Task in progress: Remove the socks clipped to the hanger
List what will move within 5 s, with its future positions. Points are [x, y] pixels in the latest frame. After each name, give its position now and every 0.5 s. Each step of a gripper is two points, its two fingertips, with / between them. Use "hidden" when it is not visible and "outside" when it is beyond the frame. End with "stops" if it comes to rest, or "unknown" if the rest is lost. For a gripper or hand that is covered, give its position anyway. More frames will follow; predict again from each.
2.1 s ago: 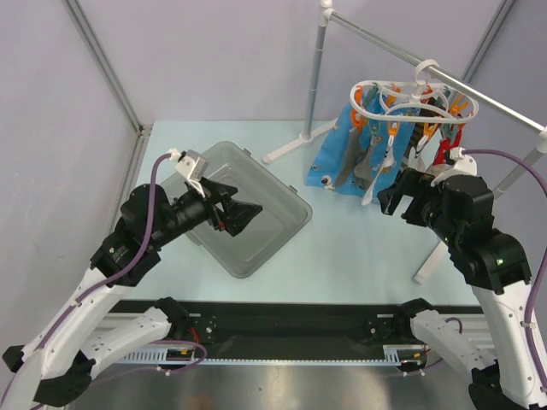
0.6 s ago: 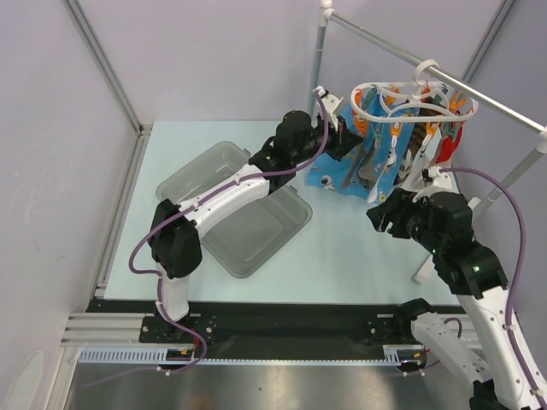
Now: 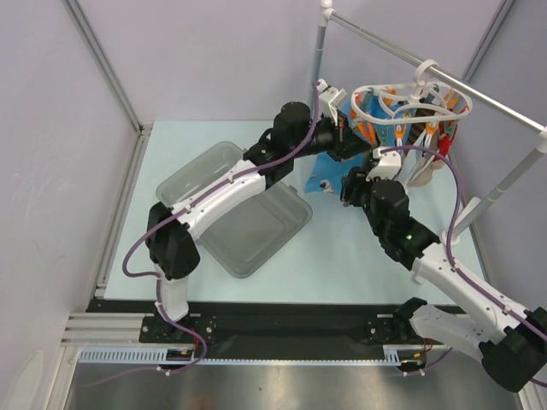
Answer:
gray sock: [356, 177] [356, 180] [351, 180] [346, 181] [344, 182] [343, 183] [343, 188] [337, 201] [289, 210] [251, 203] [247, 218]
robot's left gripper: [370, 145]/[370, 145] [362, 137]/[375, 142] [352, 123]/[369, 125] [353, 131]/[371, 134] [354, 127]/[372, 130] [359, 123]/[371, 125] [363, 121]/[368, 122] [333, 142]/[358, 148] [225, 160]/[249, 160] [195, 173]/[223, 177] [215, 177]/[240, 183]
robot's right gripper: [343, 177]/[363, 178] [359, 175]/[359, 175] [350, 175]/[350, 175] [346, 175]/[346, 175] [343, 174]/[343, 174] [342, 175]/[342, 175] [343, 175]/[343, 175] [345, 192]/[345, 192] [289, 194]/[289, 194] [243, 196]/[257, 191] [297, 188]/[317, 183]

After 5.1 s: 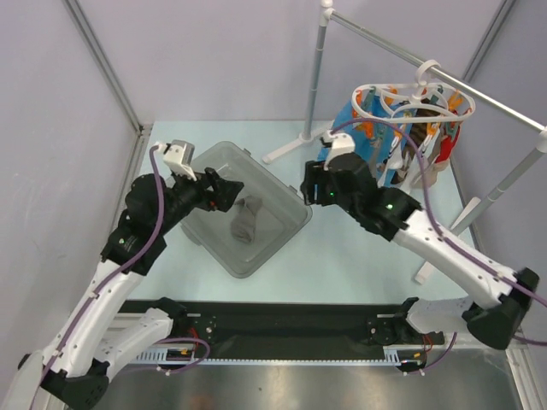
gray sock: [372, 169] [373, 170] [372, 169] [373, 174] [375, 180] [377, 181] [379, 183] [379, 183] [366, 192] [331, 196] [247, 183]
robot's left gripper: [219, 177]/[243, 183] [296, 178]/[316, 188] [359, 158]/[376, 169] [375, 161]/[375, 161] [383, 167]/[383, 167] [383, 168]/[383, 168] [382, 171]/[382, 171] [383, 173]/[383, 173] [381, 174]/[381, 174] [332, 178]/[332, 178] [238, 162]/[238, 162]
robot's right gripper: [303, 186]/[323, 183] [368, 182]/[389, 184] [392, 175]/[412, 178] [389, 162]/[409, 165] [378, 139]/[397, 143] [376, 132]/[395, 136] [375, 129]/[393, 133] [377, 130]/[394, 134] [383, 131]/[385, 131] [366, 135]/[394, 140] [366, 183]/[401, 185]

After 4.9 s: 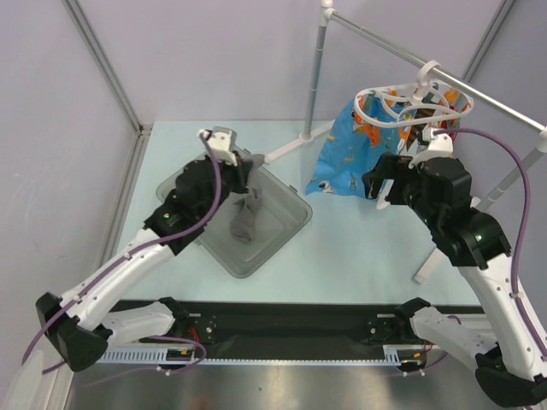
gray sock: [251, 178] [231, 205] [227, 211] [227, 211] [227, 211] hidden [226, 206] stops
white sock with black stripes: [391, 177] [386, 169] [387, 169] [386, 169] [383, 175] [378, 180] [378, 178] [375, 180] [370, 184] stops
robot's left gripper: [252, 162]/[252, 162] [220, 183]/[234, 183] [219, 181]/[245, 182] [222, 178]/[246, 181] [251, 187]/[272, 195] [304, 201]/[324, 214] [345, 196]/[361, 214] [359, 211]/[359, 211] [359, 208]/[359, 208] [359, 213]/[359, 213] [358, 215]/[358, 215]
robot's right gripper: [365, 175]/[400, 177] [365, 198]/[398, 201] [363, 193]/[393, 201] [366, 178]/[385, 185] [378, 186]/[378, 186] [367, 196]/[367, 196] [360, 200]/[360, 200] [370, 187]/[381, 191] [388, 140]/[416, 147] [384, 131]/[404, 135] [386, 132]/[403, 136]

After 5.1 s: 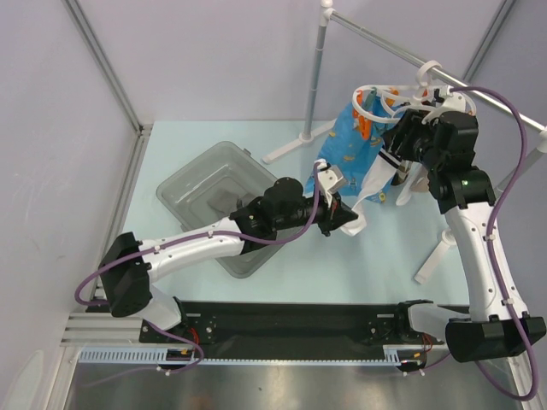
white sock with black stripes: [372, 186] [368, 192] [344, 216] [288, 212] [237, 205] [237, 228] stops
white sock with black stripes: [415, 173] [412, 174] [411, 176] [413, 173] [415, 172] [416, 171] [416, 171] [416, 171] [412, 173] [399, 178] [392, 178]
robot's left gripper: [357, 215]/[357, 215] [357, 215]/[357, 215] [356, 214]/[356, 214] [294, 181]/[294, 181] [240, 183]/[247, 184] [226, 185]/[254, 188] [230, 186]/[257, 194] [237, 189]/[261, 198] [254, 196]/[272, 207] [296, 206]/[314, 220] [339, 173]/[358, 193]
robot's right gripper: [386, 134]/[404, 138] [387, 128]/[401, 130] [397, 126]/[398, 126] [384, 140]/[410, 146] [382, 167]/[412, 172] [383, 191]/[413, 200] [393, 191]/[414, 202] [398, 186]/[411, 194] [405, 190]/[405, 190] [386, 187]/[386, 187] [372, 186]/[372, 186]

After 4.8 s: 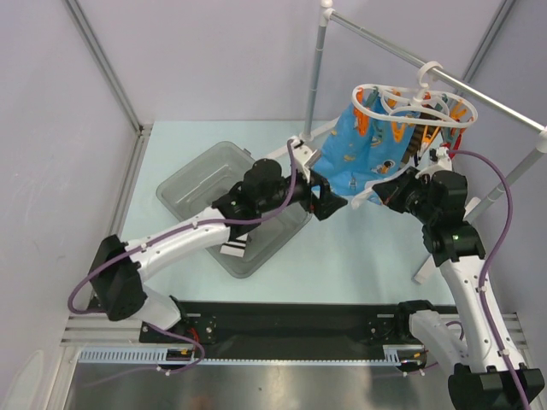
red and beige sock: [440, 164] [440, 164] [438, 167] [432, 173] [432, 174] [429, 172] [430, 175] [428, 173] stops
robot's left gripper: [327, 181]/[346, 200] [348, 184]/[364, 204] [359, 192]/[359, 192] [354, 190]/[354, 190] [354, 194]/[354, 194] [356, 196]/[356, 196] [357, 200]/[357, 200] [353, 196]/[353, 196] [346, 201]/[346, 201] [348, 203]/[348, 203] [355, 208]/[355, 208]
robot's right gripper: [376, 186]/[376, 186] [369, 187]/[369, 187] [379, 168]/[395, 176] [421, 129]/[441, 142] [419, 127]/[439, 138] [414, 126]/[430, 133] [424, 128]/[432, 131] [425, 128]/[432, 131] [422, 130]/[428, 133] [418, 125]/[433, 133] [418, 126]/[432, 132]

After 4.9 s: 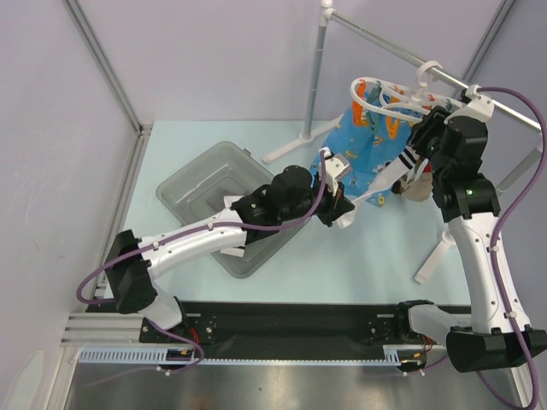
white sock with black stripes: [384, 180] [382, 189] [322, 238] [286, 230] [251, 222] [231, 218] stops
red and beige sock: [426, 175] [427, 176] [423, 175] [429, 173] [435, 170] [438, 169] [438, 168] [431, 173] [416, 175] [402, 173] [398, 176]
robot's left gripper: [354, 206]/[354, 206] [356, 210]/[356, 210] [355, 209]/[355, 209] [295, 172]/[295, 172] [236, 190]/[236, 190] [225, 191]/[252, 191] [236, 179]/[261, 184] [256, 190]/[276, 197] [308, 193]/[325, 206] [353, 171]/[369, 191] [375, 192]/[375, 192]
robot's right gripper: [417, 126]/[431, 132] [421, 128]/[430, 132] [423, 129]/[426, 131] [407, 141]/[438, 154] [402, 174]/[432, 186] [403, 198]/[431, 213] [418, 181]/[442, 197] [423, 184]/[423, 184] [401, 177]/[401, 177] [384, 178]/[384, 178] [381, 181]/[388, 184]

